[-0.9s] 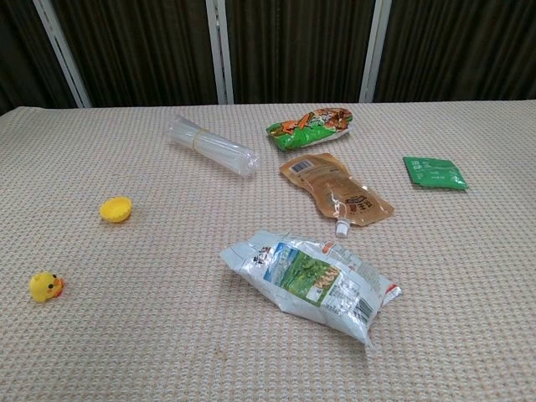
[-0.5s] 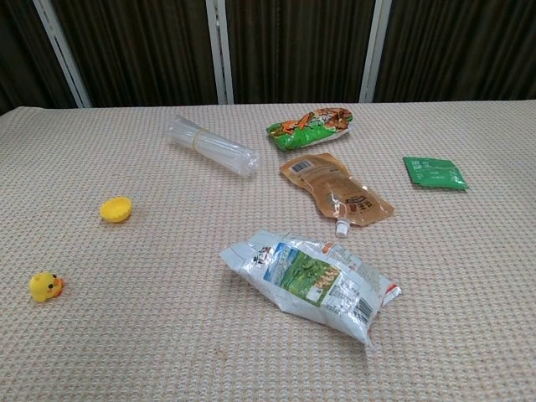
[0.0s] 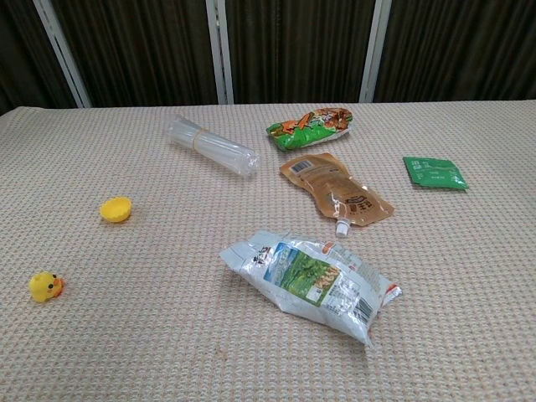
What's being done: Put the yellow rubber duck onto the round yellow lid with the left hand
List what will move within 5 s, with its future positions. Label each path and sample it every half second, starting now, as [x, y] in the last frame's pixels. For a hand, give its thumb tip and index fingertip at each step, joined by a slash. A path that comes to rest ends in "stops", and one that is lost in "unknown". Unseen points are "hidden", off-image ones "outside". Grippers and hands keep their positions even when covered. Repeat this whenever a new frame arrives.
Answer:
yellow rubber duck: [46, 286] [46, 286] [46, 286] [46, 286] [44, 288] [52, 273] [86, 218] [107, 206] [115, 204] stops
left robot hand: outside outside [0, 289]/[5, 244] [13, 295]/[28, 254] [35, 301]/[49, 271] [49, 285]/[58, 259] [85, 228]/[91, 207] [106, 215]/[110, 196] [115, 211]/[118, 193] [108, 205]/[115, 185] outside

